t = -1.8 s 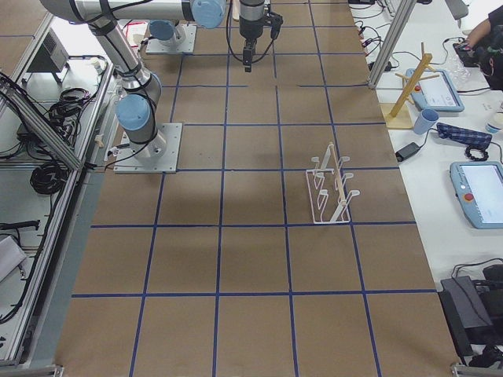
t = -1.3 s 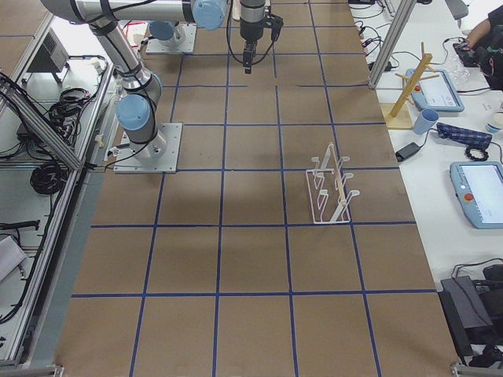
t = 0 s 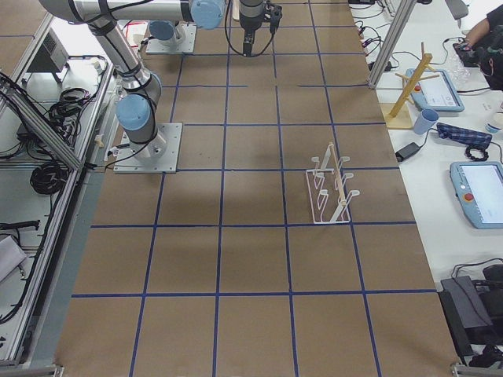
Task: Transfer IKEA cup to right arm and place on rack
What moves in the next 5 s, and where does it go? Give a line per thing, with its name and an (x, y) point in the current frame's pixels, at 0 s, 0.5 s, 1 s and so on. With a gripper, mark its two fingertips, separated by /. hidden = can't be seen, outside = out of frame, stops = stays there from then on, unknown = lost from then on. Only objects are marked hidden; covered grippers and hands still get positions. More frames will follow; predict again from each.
robot's right gripper: (252, 34)/(248, 55) (258, 16)/(253, 39) outside/(262, 23) outside/(265, 12) outside/(266, 8) outside/(266, 10) outside/(262, 7) outside/(258, 4) outside/(260, 6) outside/(267, 11) outside/(269, 9)

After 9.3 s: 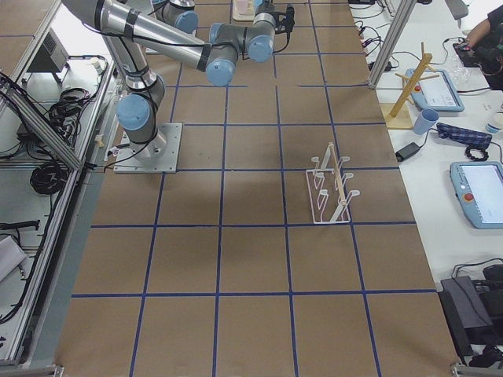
robot's left gripper: outside outside outside outside outside outside outside outside outside outside (275, 2)/outside

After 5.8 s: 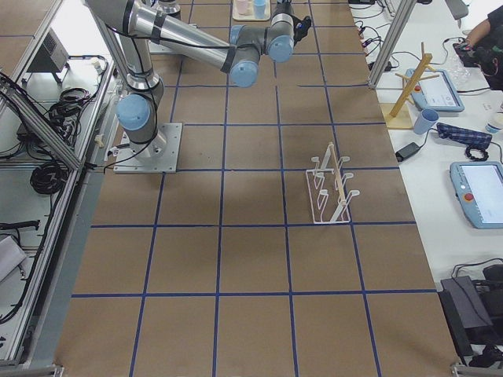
light blue cup: hidden hidden hidden (258, 79) (263, 91) (275, 109) (289, 127) (302, 144) (306, 149) (310, 153) (312, 157)
robot's left gripper: outside outside outside (269, 3)/outside (269, 2)/(270, 6) outside outside outside stops
robot's right gripper: outside/(280, 2) outside/(279, 8) (274, 22)/(267, 38) (263, 59)/(260, 74) (267, 75)/(266, 88) (277, 98)/(279, 112) (297, 117)/(300, 131) (305, 129)/(309, 144) (312, 138)/(316, 153) (314, 140)/(318, 154) (316, 143)/(320, 157)

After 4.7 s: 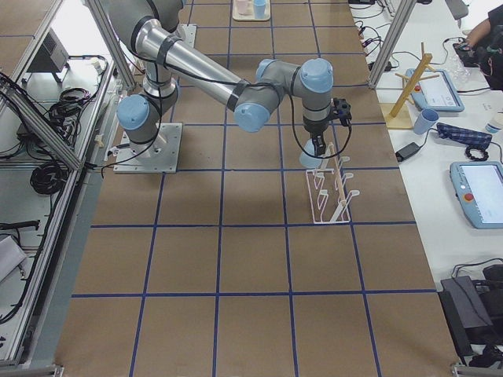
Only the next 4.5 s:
light blue cup: (311, 156) (312, 159) (313, 161) stops
robot's right gripper: (314, 140)/(318, 155) (316, 144)/(320, 159) (316, 149)/(320, 163) (316, 152)/(320, 166) (316, 150)/(321, 167) (316, 145)/(322, 166) (297, 117)/(301, 139) (267, 73)/(268, 94) (247, 58)/(245, 76) (243, 50)/(240, 66)

